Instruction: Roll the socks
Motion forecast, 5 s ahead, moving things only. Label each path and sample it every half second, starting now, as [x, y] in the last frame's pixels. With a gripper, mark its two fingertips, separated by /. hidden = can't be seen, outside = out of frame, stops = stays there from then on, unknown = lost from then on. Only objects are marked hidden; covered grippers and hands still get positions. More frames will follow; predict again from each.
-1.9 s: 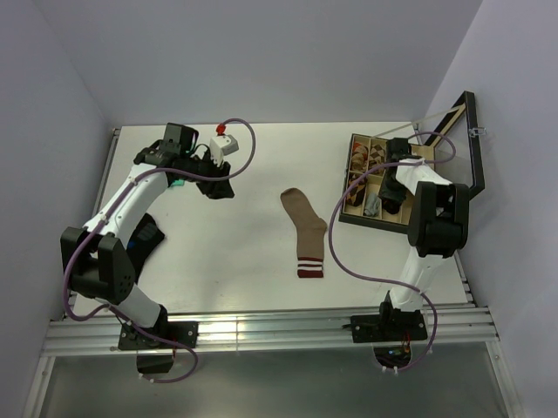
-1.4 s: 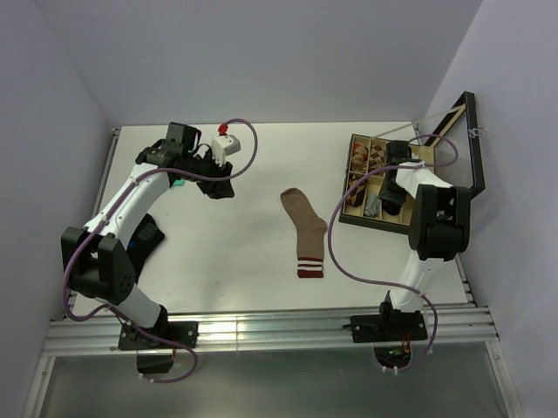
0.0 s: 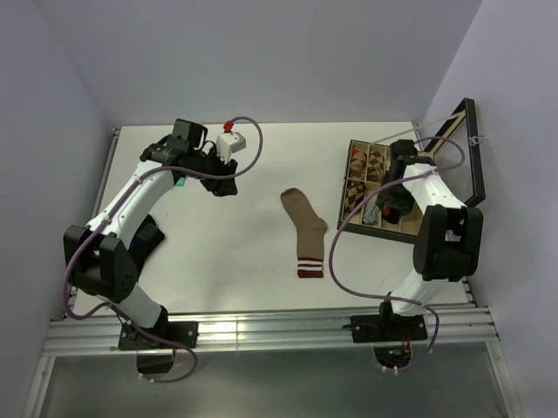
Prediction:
brown sock with striped cuff: [306, 231] [306, 231] [306, 231] [306, 231] [306, 231] [306, 231] [306, 231] [306, 231] [306, 231] [305, 230] [287, 242]
robot's left gripper: [231, 185]/[237, 192] [230, 189]/[237, 198] [275, 233]/[279, 249] [294, 258]/[296, 273] [307, 270]/[307, 284] [310, 273]/[311, 285] [312, 272]/[312, 283] [312, 271]/[312, 282] [316, 270]/[316, 277] [309, 272]/[309, 273] [272, 282]/[271, 282]
robot's right gripper: [383, 210]/[399, 215] [372, 191]/[389, 196] [360, 186]/[376, 192] [356, 193]/[372, 199] [353, 197]/[368, 203] [349, 199]/[365, 204] [349, 199]/[365, 204] [349, 197]/[366, 203] [349, 198]/[365, 203] [346, 199]/[362, 204] [319, 219]/[335, 219]

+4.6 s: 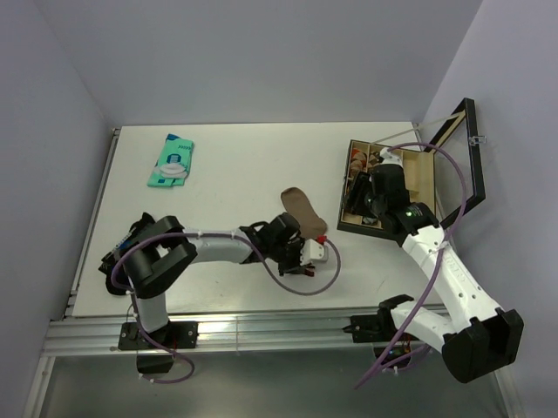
brown sock with striped cuff: [304, 230] [284, 244] [281, 243] [280, 242] [281, 241] [282, 240] [282, 240] [281, 240] [281, 238] [281, 236] [282, 234]
robot's left gripper: [304, 271]/[304, 271] [269, 284]/[269, 284] [260, 281]/[260, 281] [260, 278]/[260, 278] [262, 275]/[262, 275] [262, 275]/[262, 275] [262, 275]/[262, 275] [262, 275]/[262, 275] [264, 271]/[264, 272] [247, 234]/[249, 237] [252, 232]/[255, 242]
robot's right gripper: [344, 199]/[360, 204] [316, 221]/[331, 221] [310, 234]/[324, 232] [311, 241]/[324, 237] [276, 275]/[288, 265] [261, 284]/[272, 272] [259, 287]/[269, 275] [260, 277]/[263, 274] [268, 278]/[269, 277] [271, 279]/[272, 278] [270, 270]/[271, 270]

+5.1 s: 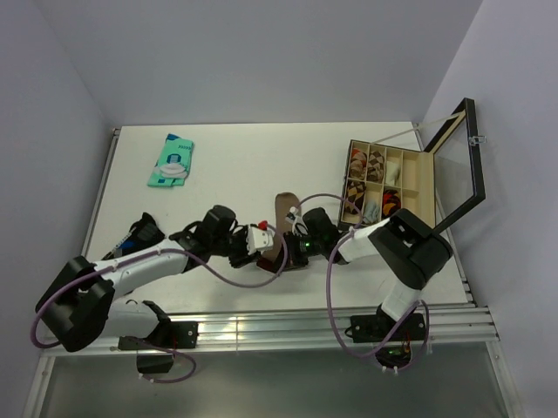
brown sock with striped cuff: [282, 233] [286, 229] [287, 229] [288, 232] [289, 239] [278, 246] [277, 244] [277, 243] [277, 243] [276, 242] [273, 241]
robot's left gripper: [257, 246]/[259, 258] [264, 262]/[263, 277] [275, 261]/[274, 273] [280, 265]/[280, 267] [275, 275]/[275, 277] [258, 278]/[258, 279] [263, 274]/[263, 274] [265, 273]/[265, 273] [265, 273]/[265, 273] [264, 273]/[265, 273] [260, 269]/[263, 269]
robot's right gripper: [272, 269]/[272, 269] [277, 267]/[278, 267] [279, 265]/[280, 266] [282, 266]/[282, 266] [287, 243]/[295, 247] [308, 225]/[316, 228] [296, 250]/[305, 248] [270, 283]/[280, 274] [255, 283]/[263, 272] [259, 280]/[266, 271] [262, 274]/[263, 274]

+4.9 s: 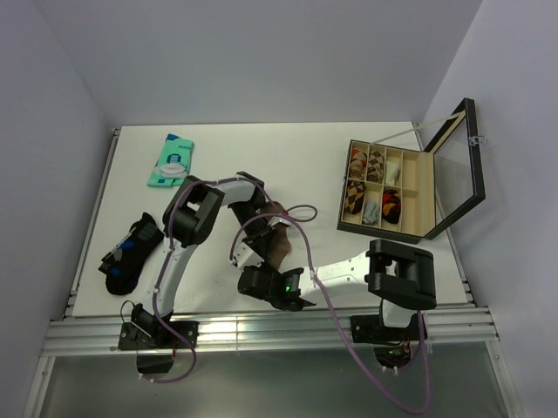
brown sock with striped cuff: [273, 241] [271, 239] [268, 241] [264, 237] [266, 233] [267, 233] [268, 232] [269, 231] [270, 233] [265, 242] [263, 245]
robot's left gripper: [260, 270]/[263, 270] [256, 256]/[258, 256] [241, 222]/[244, 224] [228, 213]/[233, 221] [245, 245]/[246, 260] [261, 256]/[259, 272] [266, 250]/[264, 265] [269, 253]/[268, 258] [265, 257]/[265, 257] [253, 267]/[253, 267] [257, 267]/[257, 267]
robot's right gripper: [262, 274]/[263, 273] [265, 275]/[265, 275] [267, 273]/[267, 273] [259, 265]/[259, 265] [263, 259]/[263, 259] [266, 257]/[266, 257] [268, 256]/[268, 256] [270, 256]/[270, 256] [275, 239]/[281, 240] [302, 227]/[310, 228] [281, 261]/[291, 256]

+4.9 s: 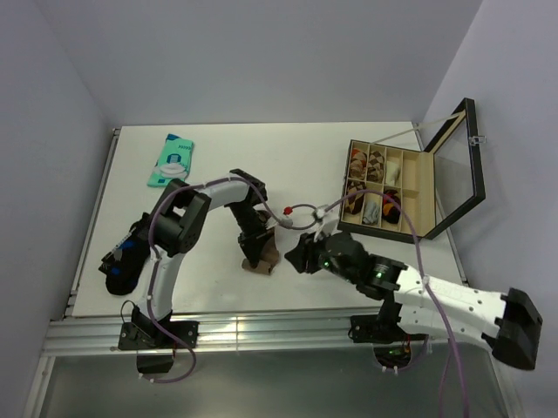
brown sock with striped cuff: [263, 245] [260, 248] [256, 252] [253, 255] [252, 256] [251, 256] [248, 256] [247, 264] [247, 266] [243, 264] [241, 257]
robot's left gripper: [257, 267]/[257, 267] [257, 270]/[257, 270] [246, 280]/[246, 280] [244, 281]/[244, 281] [243, 282]/[243, 282] [239, 281]/[240, 282] [244, 261]/[245, 263] [236, 217]/[239, 219] [209, 179]/[215, 182] [209, 186]/[217, 196] [235, 252]/[235, 269]
robot's right gripper: [285, 254]/[294, 250] [258, 272]/[268, 261] [249, 284]/[257, 270] [247, 289]/[254, 274] [245, 290]/[252, 276] [245, 282]/[245, 282] [247, 278]/[248, 277] [250, 285]/[251, 283] [252, 283]/[253, 282] [245, 284]/[246, 283] [245, 272]/[246, 272]

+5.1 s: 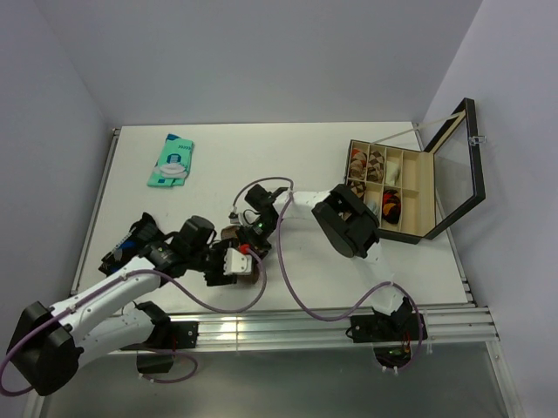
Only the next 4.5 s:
brown sock with striped cuff: [241, 256] [239, 252] [240, 250] [244, 252] [248, 256] [247, 258] [247, 259] [247, 259] [247, 259] [256, 258]
robot's left gripper: [236, 257]/[235, 278] [240, 264]/[238, 282] [241, 265]/[241, 270] [247, 276]/[247, 276] [246, 268]/[246, 268] [245, 272]/[245, 272] [244, 274]/[244, 274] [244, 274]/[244, 274] [244, 268]/[243, 270] [242, 240]/[243, 244]
robot's right gripper: [244, 271]/[245, 271] [244, 270]/[245, 270] [247, 269]/[248, 269] [261, 248]/[268, 247] [290, 226]/[299, 224] [259, 269]/[269, 258] [243, 283]/[250, 269] [245, 281]/[251, 268] [248, 271]/[248, 271] [262, 272]/[263, 270]

